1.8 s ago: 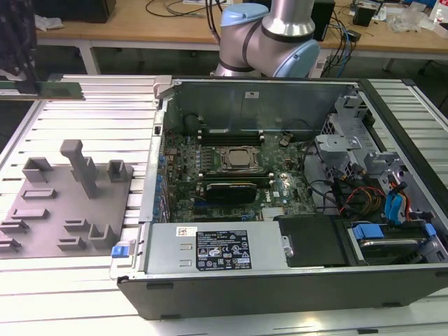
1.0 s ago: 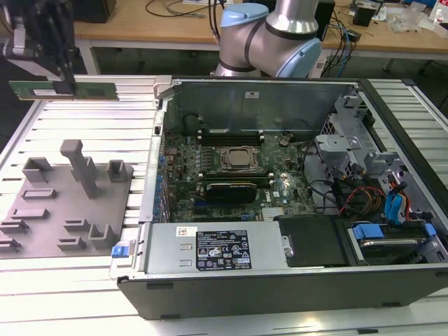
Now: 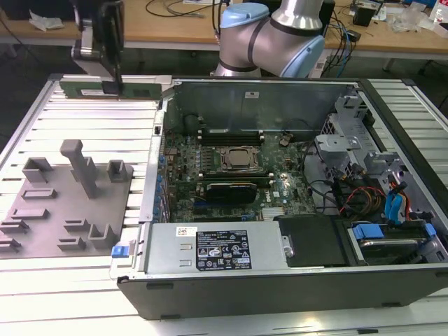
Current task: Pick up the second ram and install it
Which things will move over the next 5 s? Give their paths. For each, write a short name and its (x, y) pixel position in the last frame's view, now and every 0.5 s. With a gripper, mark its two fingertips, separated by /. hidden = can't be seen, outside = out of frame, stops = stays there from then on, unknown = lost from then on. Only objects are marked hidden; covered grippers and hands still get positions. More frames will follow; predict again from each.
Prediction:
green RAM stick: (111, 90) (134, 90) (154, 90) (171, 90) (183, 90) (196, 91) (208, 91) (220, 91) (234, 91) (248, 91) (262, 91)
gripper: (104, 95)/(103, 96) (125, 95)/(124, 96) (147, 95)/(147, 96) (166, 95)/(166, 96) (175, 95)/(175, 97) (189, 95)/(189, 96) (199, 95)/(199, 96) (212, 95)/(212, 96) (227, 95)/(227, 96) (241, 95)/(241, 96) (256, 95)/(257, 96)

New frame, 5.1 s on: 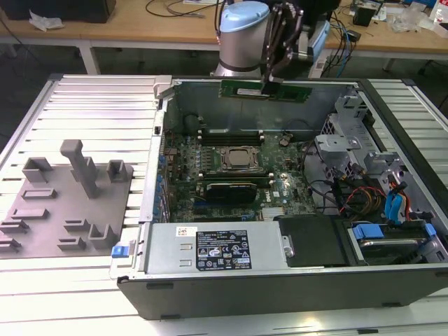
green RAM stick: (265, 91) (279, 91) (295, 91) (311, 92) (325, 92) (343, 92) (351, 92) (353, 92) (327, 96) (304, 102) (296, 107)
gripper: (259, 95)/(260, 96) (272, 94)/(272, 96) (288, 94)/(289, 96) (306, 94)/(306, 96) (321, 94)/(321, 96) (338, 94)/(339, 96) (353, 94)/(354, 95) (351, 94)/(352, 95) (324, 97)/(325, 99) (296, 105)/(297, 106) (290, 109)/(290, 111)

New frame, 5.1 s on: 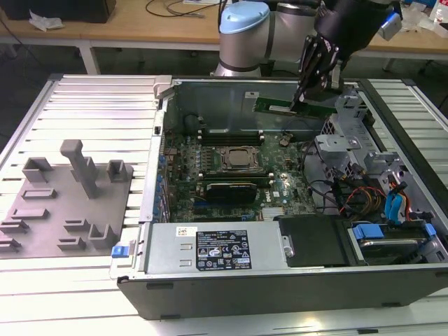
green RAM stick: (295, 108) (284, 112) (277, 114) (276, 115) (275, 117) (274, 118) (274, 118) (274, 119) (273, 121) (272, 125) (271, 129)
gripper: (289, 110)/(289, 112) (282, 114)/(283, 116) (270, 117)/(270, 119) (261, 119)/(261, 120) (266, 120)/(267, 121) (269, 120)/(269, 122) (269, 120)/(269, 122) (269, 121)/(269, 123) (268, 124)/(268, 126) (267, 128)/(267, 130) (267, 131)/(267, 133)

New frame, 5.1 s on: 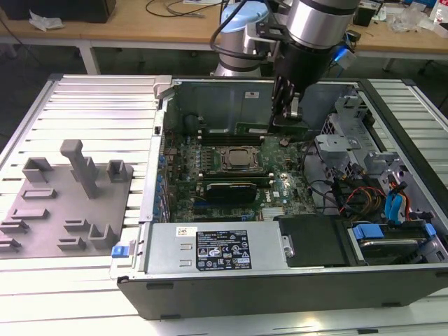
green RAM stick: (271, 130) (270, 132) (270, 134) (269, 135) (268, 137) (267, 138) (264, 141) (261, 143) (259, 145) (258, 146) (256, 147)
gripper: (266, 132)/(267, 133) (266, 134)/(266, 136) (265, 136)/(265, 137) (264, 138)/(265, 139) (264, 139)/(264, 141) (262, 141)/(262, 143) (261, 143)/(261, 144) (258, 145)/(258, 147) (254, 148)/(254, 149) stops

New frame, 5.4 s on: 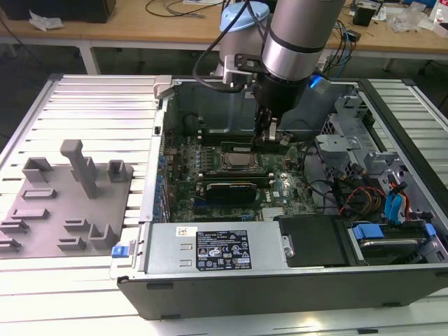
green RAM stick: (255, 148) (253, 151) (252, 153) (251, 155) (250, 157) (248, 158) (244, 160) (240, 164) (239, 168) stops
gripper: (250, 151)/(250, 152) (249, 152)/(249, 154) (247, 155)/(247, 156) (246, 157)/(246, 158) (246, 159)/(246, 160) (245, 160)/(245, 162) (239, 162)/(239, 163) (234, 166)/(234, 168) (234, 170)/(234, 171) stops

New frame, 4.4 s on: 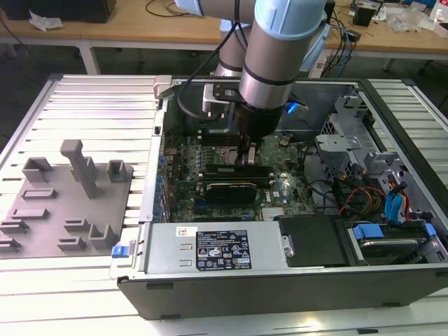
gripper: (234, 171)/(234, 173) (234, 171)/(234, 173) (234, 172)/(234, 173) (232, 172)/(233, 173) (232, 173)/(233, 174) (233, 173)/(233, 174) (233, 173)/(233, 174) (233, 174)/(233, 175) (233, 174)/(233, 176) (234, 169)/(234, 174) (235, 158)/(235, 159)

